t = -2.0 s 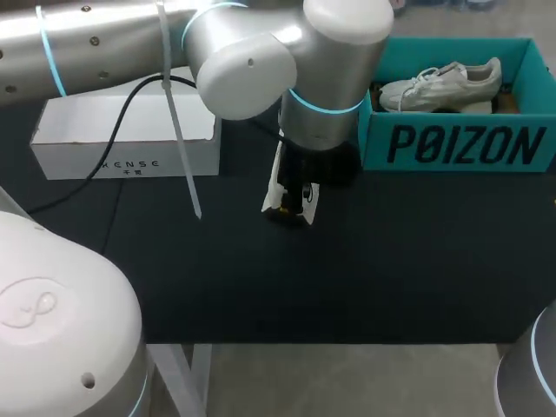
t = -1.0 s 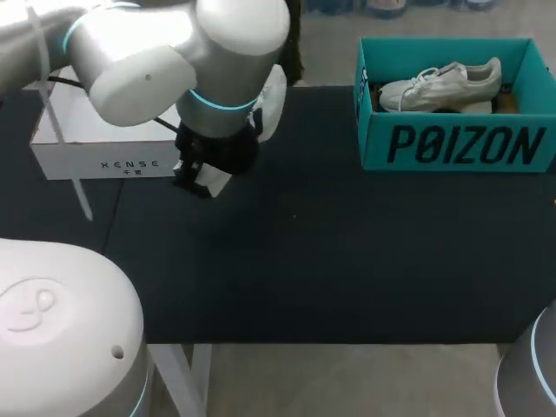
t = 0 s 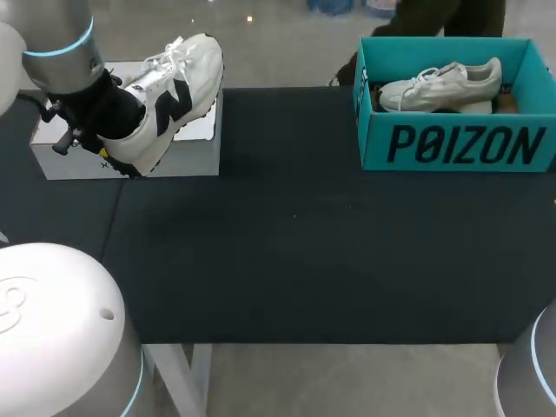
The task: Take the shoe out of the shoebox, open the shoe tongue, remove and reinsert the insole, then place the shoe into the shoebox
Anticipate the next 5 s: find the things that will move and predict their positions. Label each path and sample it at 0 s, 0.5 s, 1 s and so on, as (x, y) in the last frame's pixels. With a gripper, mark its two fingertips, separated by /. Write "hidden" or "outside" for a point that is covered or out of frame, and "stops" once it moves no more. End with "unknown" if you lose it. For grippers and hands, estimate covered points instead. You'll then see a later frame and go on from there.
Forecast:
white sneaker with black logo: (162, 106) (156, 116) (113, 103) (89, 96) (100, 92) (111, 88) (126, 95) (128, 79) (131, 94) (135, 117) (135, 123)
robot's left gripper: (106, 149)/(103, 154) (90, 149)/(86, 153) (36, 114)/(30, 116) (5, 92)/outside (28, 93)/(22, 93) (40, 83)/(35, 84) (62, 92)/(57, 93) (60, 72)/(56, 73) (62, 96)/(58, 97) (64, 112)/(59, 112) (67, 127)/(62, 127)

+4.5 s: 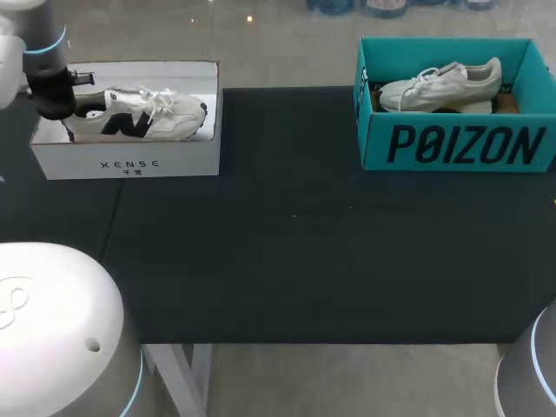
white sneaker with black logo: (135, 117) (135, 123) (135, 129) stops
robot's left gripper: (64, 112)/(59, 112) (67, 127)/(62, 127) (77, 123)/(63, 126) (93, 93)/(54, 107) (101, 102)/(59, 119) stops
robot's right gripper: outside outside outside outside outside outside (533, 139)/outside (522, 109)/(554, 96) (517, 104)/(549, 91) (488, 91)/(521, 79) (477, 80)/(511, 73)

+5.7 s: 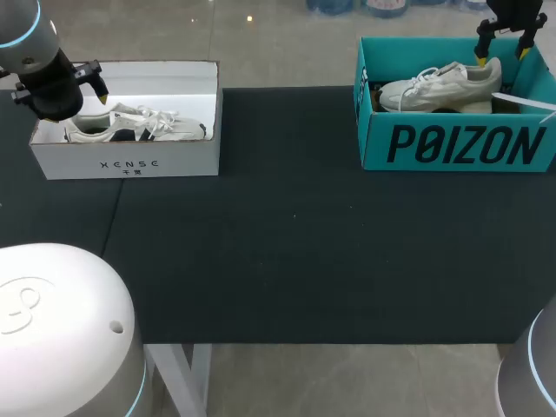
plain white sneaker: (443, 90) (443, 90) (443, 90) (443, 90) (443, 90) (444, 90) (444, 90) (446, 93) (451, 71) (462, 38) (450, 64)
robot's right gripper: (481, 66)/(515, 58) (483, 74)/(516, 67) (481, 74)/(514, 67) (479, 72)/(511, 64) (484, 72)/(507, 66) (495, 69)/(498, 68) (489, 73)/(502, 69) (495, 70)/(498, 69) (504, 49)/(507, 48) (520, 12)/(523, 11) (512, 18)/(516, 17)

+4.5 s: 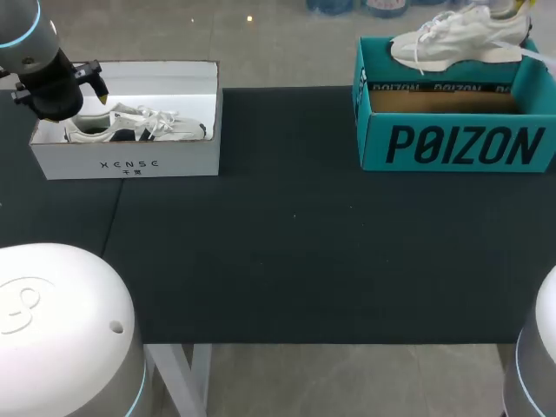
plain white sneaker: (462, 38) (450, 64) (431, 106) (419, 134) (411, 156) (396, 182) (358, 212) (347, 208) (347, 219) stops
robot's right gripper: (520, 12)/(523, 11) (512, 18)/(516, 17) (503, 75)/(507, 74) (488, 105)/(492, 104) (490, 104)/(494, 103) (467, 149)/(472, 148) (433, 189)/(438, 188) (417, 188)/(421, 188) (413, 204)/(417, 204) (395, 193)/(424, 191) (402, 196)/(436, 183)

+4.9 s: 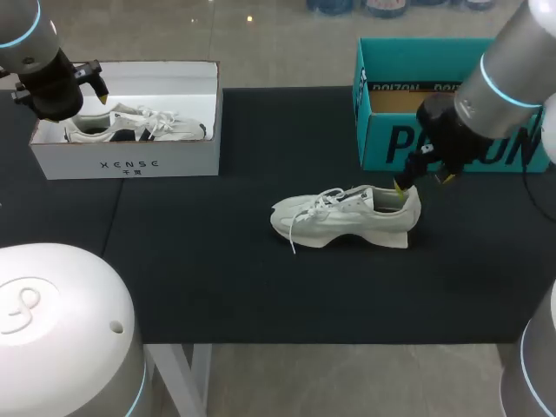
robot's right gripper: (399, 191)/(437, 180) (420, 208)/(440, 185) (447, 221)/(442, 190) (473, 233)/(460, 198) (471, 232)/(459, 196) (467, 225)/(455, 190) (498, 224)/(487, 190) (493, 233)/(484, 198) (483, 230)/(477, 197) (459, 229)/(452, 198) (444, 232)/(436, 199)

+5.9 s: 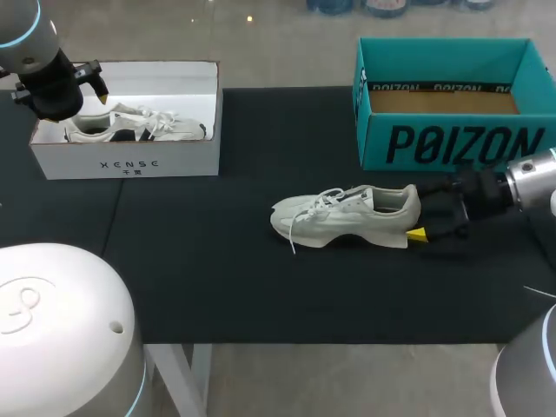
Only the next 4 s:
robot's left gripper: (100, 102)/(58, 119) (100, 102)/(58, 119) (100, 102)/(58, 119) (100, 102)/(58, 119) (124, 104)/(82, 119) (203, 114)/(168, 141) (214, 112)/(185, 142) (215, 120)/(192, 154) (246, 162)/(245, 204)
robot's right gripper: (409, 235)/(403, 203) (400, 239)/(395, 207) (397, 244)/(392, 214) stops

